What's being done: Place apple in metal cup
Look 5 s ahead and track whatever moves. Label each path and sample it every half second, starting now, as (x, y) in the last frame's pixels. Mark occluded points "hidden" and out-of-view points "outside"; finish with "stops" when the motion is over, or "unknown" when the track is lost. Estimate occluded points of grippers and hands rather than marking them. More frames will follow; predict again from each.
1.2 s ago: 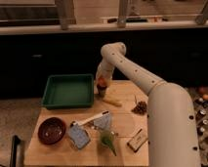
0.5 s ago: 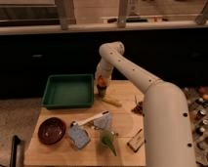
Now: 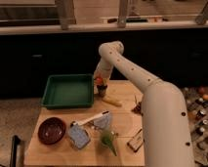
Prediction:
red apple: (99, 81) (101, 85) stops

